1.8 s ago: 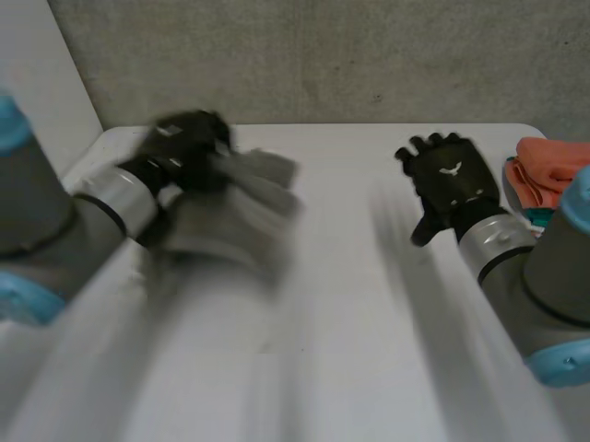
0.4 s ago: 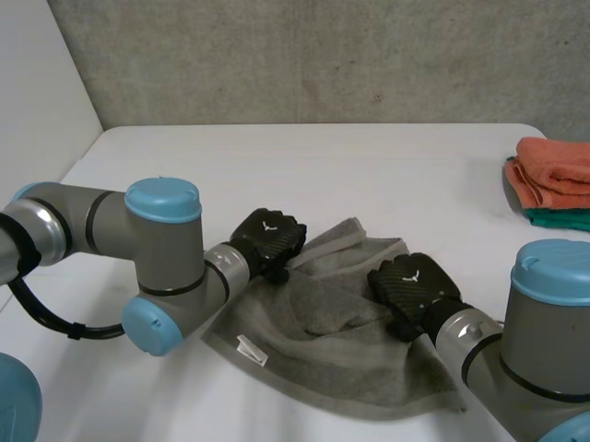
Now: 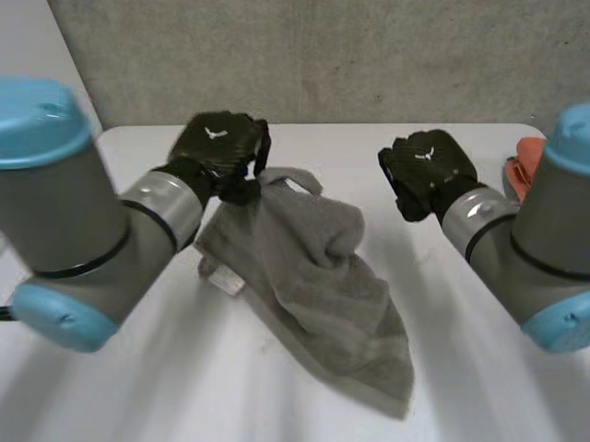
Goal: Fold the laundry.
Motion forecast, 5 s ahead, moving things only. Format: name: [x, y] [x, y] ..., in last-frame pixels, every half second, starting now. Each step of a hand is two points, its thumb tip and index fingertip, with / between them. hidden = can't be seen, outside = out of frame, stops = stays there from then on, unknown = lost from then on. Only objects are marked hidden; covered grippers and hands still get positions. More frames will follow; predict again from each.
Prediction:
gray towel: [309, 281] [309, 304] [295, 336] [297, 334] [297, 332] [295, 328] [304, 275] [332, 147] [325, 274] stops
left black robot hand: [251, 193]/[259, 173] [281, 219]/[293, 195] [261, 272]/[271, 243] [276, 328]/[299, 272] [292, 315]/[310, 275] [255, 264]/[267, 235] [223, 214]/[233, 180] [194, 151]/[213, 103] [234, 304]/[261, 236] [253, 306]/[267, 230] [272, 326]/[281, 276]
right black robot hand: [406, 214]/[383, 164] [401, 241]/[372, 162] [344, 287]/[284, 241] [391, 277]/[352, 214] [404, 339]/[372, 262] [356, 351]/[329, 272] [358, 242]/[339, 200] [406, 99]/[375, 53] [406, 278]/[367, 214] [421, 311]/[404, 233] [414, 337]/[395, 278]

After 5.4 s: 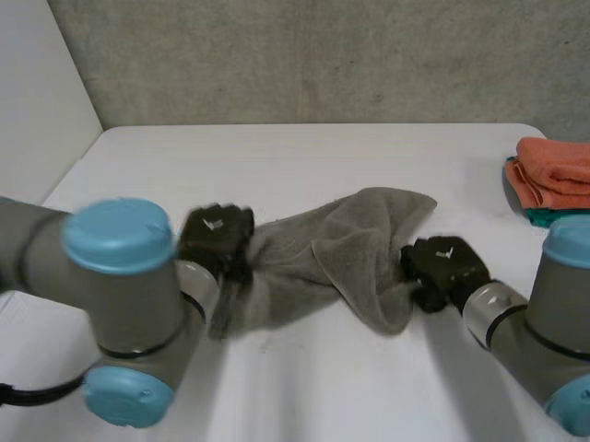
gray towel: [327, 263] [321, 222] [315, 180] [309, 138] [318, 216] [322, 220] [323, 222] [324, 223] [326, 240] [329, 264] [334, 269]
left black robot hand: [245, 279]/[249, 244] [213, 240]/[219, 209] [180, 200]/[190, 173] [147, 161]/[160, 138] [152, 284]/[172, 232] [178, 303]/[191, 252] [167, 301]/[185, 249] [162, 288]/[182, 244] [135, 291]/[164, 245] [114, 296]/[150, 244] [145, 279]/[172, 237]
right black robot hand: [420, 302]/[406, 267] [431, 254]/[415, 219] [443, 206]/[424, 172] [454, 158]/[433, 124] [450, 291]/[423, 250] [471, 279]/[448, 240] [478, 278]/[454, 238] [480, 278]/[456, 238] [509, 284]/[475, 244] [534, 289]/[490, 241] [499, 299]/[464, 230]

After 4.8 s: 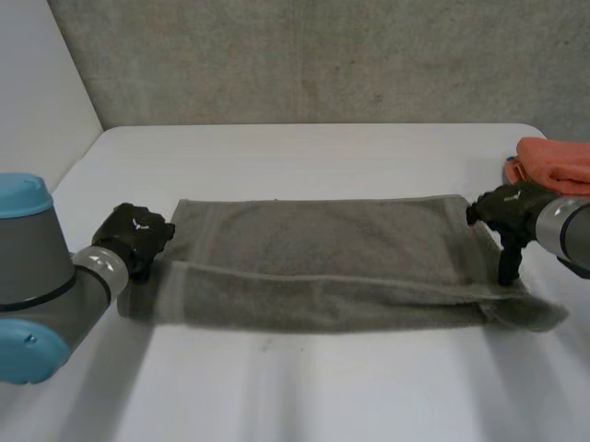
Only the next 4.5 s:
gray towel: [332, 266] [336, 273] [333, 259] [329, 246] [325, 238] [313, 164] [298, 97] [298, 199] [304, 276] [321, 247]
left black robot hand: [143, 276]/[170, 235] [147, 284]/[176, 239] [136, 263]/[163, 216] [124, 243]/[149, 193] [103, 217]/[125, 167] [81, 198]/[101, 147] outside [126, 223]/[144, 187] [103, 296]/[140, 253] [161, 204]/[171, 182]
right black robot hand: [505, 281]/[470, 221] [489, 327]/[454, 244] [511, 290]/[479, 219] [533, 253]/[504, 194] [538, 224]/[508, 178] [527, 214]/[490, 177] outside [437, 221]/[417, 194] [456, 290]/[431, 265] [442, 224]/[427, 201]

